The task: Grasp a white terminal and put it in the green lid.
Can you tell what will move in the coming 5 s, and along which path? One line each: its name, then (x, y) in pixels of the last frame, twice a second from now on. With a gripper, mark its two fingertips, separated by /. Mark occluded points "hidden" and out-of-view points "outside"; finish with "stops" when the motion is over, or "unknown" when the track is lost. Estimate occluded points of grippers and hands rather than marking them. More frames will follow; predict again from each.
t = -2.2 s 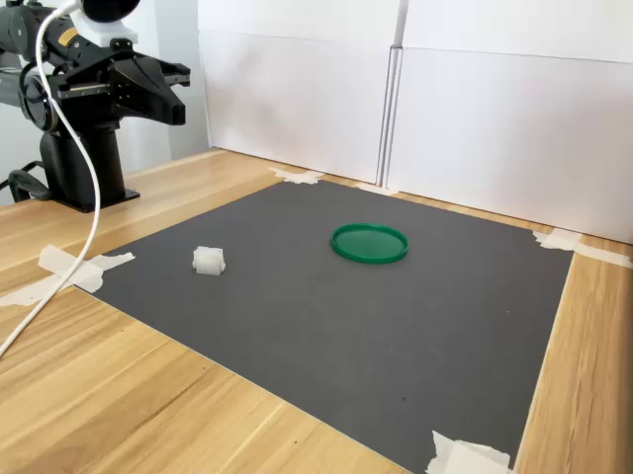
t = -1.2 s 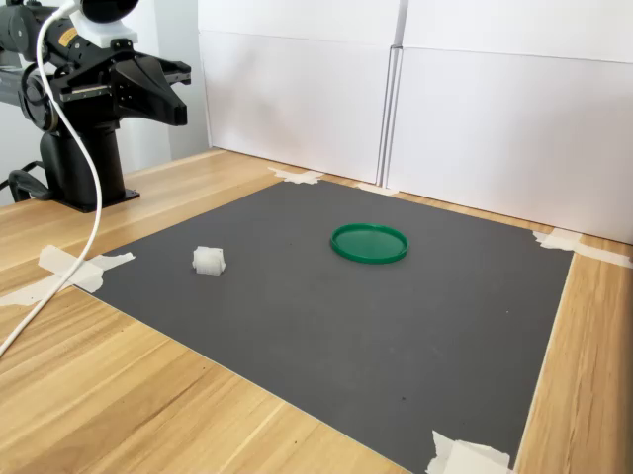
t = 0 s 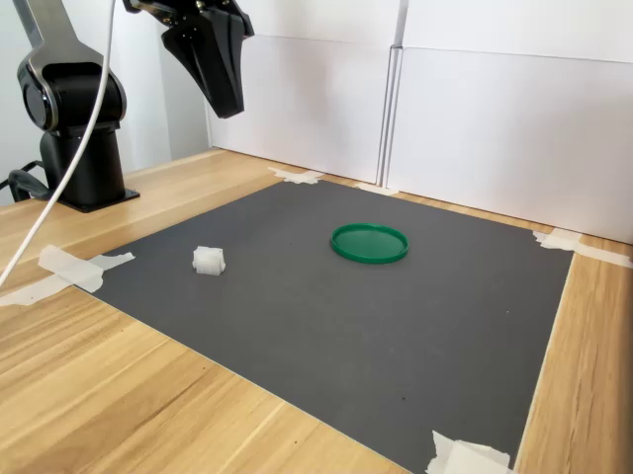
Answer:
white terminal: (209, 261) (209, 261) (209, 261) (209, 261) (209, 261) (209, 261) (209, 261) (208, 261) (207, 261) (220, 229) (296, 145)
gripper: (233, 114)/(233, 114) (228, 133)/(228, 133) (194, 146)/(196, 154) (199, 144)/(207, 163) (195, 176)/(192, 208) (189, 210)/(186, 243) (207, 229)/(208, 263) (206, 246)/(206, 283) (206, 255)/(206, 279) (199, 247)/(198, 253) (305, 127)/(308, 129)

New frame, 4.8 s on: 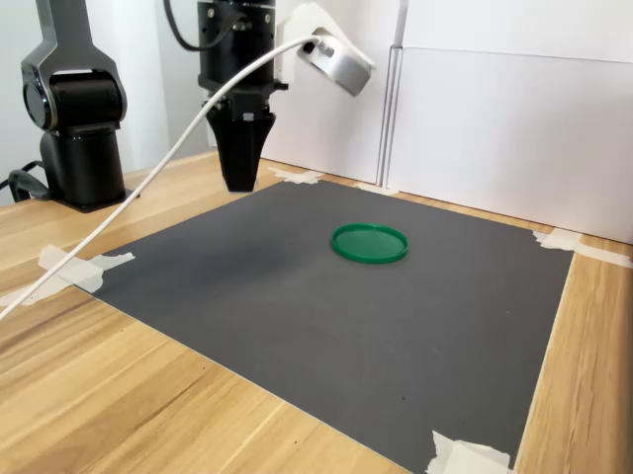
white terminal: (242, 181) (376, 92) (374, 150) (373, 195) (374, 217) (371, 224) (370, 227) stops
gripper: (239, 182)/(241, 187) (371, 98)/(377, 98) (373, 158)/(378, 161) (365, 201)/(370, 205) (373, 217)/(379, 222) (365, 224)/(371, 229) (355, 205)/(386, 227) (418, 60)/(423, 59) outside (240, 10)/(240, 10) (197, 87)/(197, 87)

